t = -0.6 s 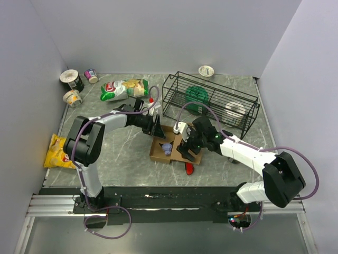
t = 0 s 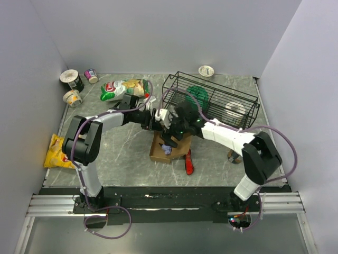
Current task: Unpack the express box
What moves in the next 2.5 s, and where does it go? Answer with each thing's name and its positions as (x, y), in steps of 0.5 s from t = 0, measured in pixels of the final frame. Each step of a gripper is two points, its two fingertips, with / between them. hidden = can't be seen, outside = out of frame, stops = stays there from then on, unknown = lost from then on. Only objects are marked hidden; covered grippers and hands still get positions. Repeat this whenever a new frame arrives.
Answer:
small purple toy: (166, 148) (166, 148) hidden hidden (139, 144) (137, 147)
robot's left gripper: (161, 131)/(165, 131) (159, 130)/(163, 128) (157, 130)/(162, 128) (148, 113)/(153, 111) (112, 97)/(123, 95) (108, 99)/(120, 98)
robot's right gripper: (165, 144)/(169, 130) (164, 151)/(167, 136) (164, 152)/(165, 140) (152, 137)/(154, 124) (138, 149)/(141, 137) (140, 121)/(149, 104)

